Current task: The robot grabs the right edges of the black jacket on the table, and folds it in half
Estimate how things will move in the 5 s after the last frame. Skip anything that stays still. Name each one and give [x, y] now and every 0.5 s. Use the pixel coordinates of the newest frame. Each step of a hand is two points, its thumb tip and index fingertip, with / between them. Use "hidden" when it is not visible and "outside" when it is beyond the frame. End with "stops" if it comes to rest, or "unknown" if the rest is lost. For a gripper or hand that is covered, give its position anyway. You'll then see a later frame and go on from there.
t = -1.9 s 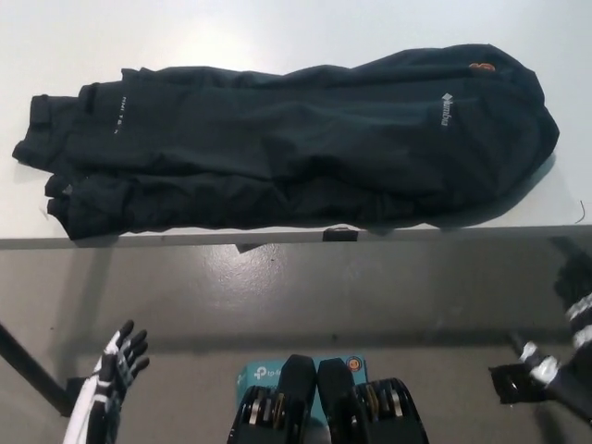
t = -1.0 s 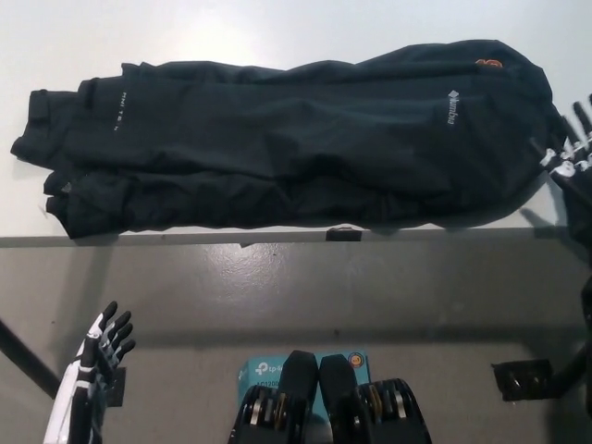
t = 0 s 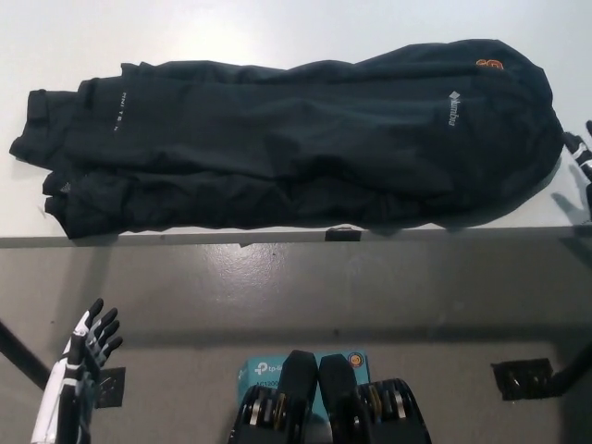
black jacket: [298, 145] [298, 145] [298, 145] [298, 145] [298, 145] [294, 144] [278, 143] [283, 145] [325, 147] [370, 149] [357, 130]
left robot hand: [78, 334]/[100, 300] [75, 333]/[98, 299] [72, 331]/[96, 296] [68, 333]/[92, 298] [67, 334]/[92, 299] [68, 337]/[93, 302] [68, 339]/[93, 303] [70, 339]/[97, 303] [82, 329]/[110, 293] [93, 320]/[120, 285] [94, 313]/[122, 278]
right robot hand: [563, 134]/[589, 122] [568, 128]/[586, 116] [543, 128]/[558, 116] [540, 127]/[557, 115] [528, 130]/[546, 120] [531, 122]/[540, 128] [498, 119]/[509, 127] [492, 121]/[502, 127] [543, 116]/[553, 124] outside outside

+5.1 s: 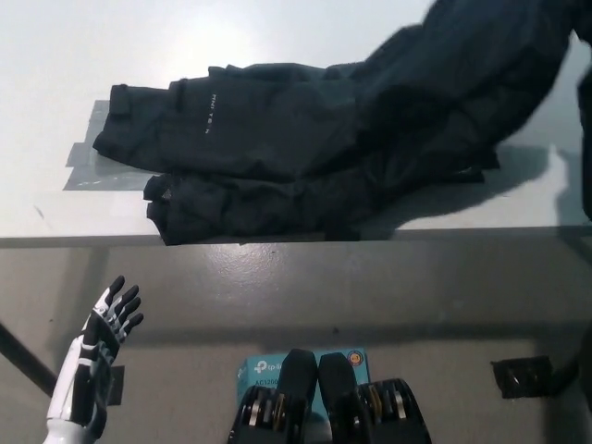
black jacket: [352, 125] [296, 128] [259, 125] [250, 135] [252, 130] [264, 123] [288, 123] [291, 123] [266, 131] [266, 135] [274, 135]
left robot hand: [94, 312]/[122, 277] [94, 310]/[122, 276] [96, 310]/[124, 276] [100, 301]/[130, 266] [102, 299]/[132, 266] [107, 286]/[136, 253] [121, 257]/[149, 226] [147, 244]/[175, 217] [171, 270]/[203, 246] [177, 264]/[207, 240] [167, 269]/[199, 245]
right robot hand: outside outside [176, 85]/[161, 33] [146, 176]/[117, 130] [136, 144]/[133, 69] [113, 65]/[150, 0] outside outside [15, 87]/[139, 0] outside outside

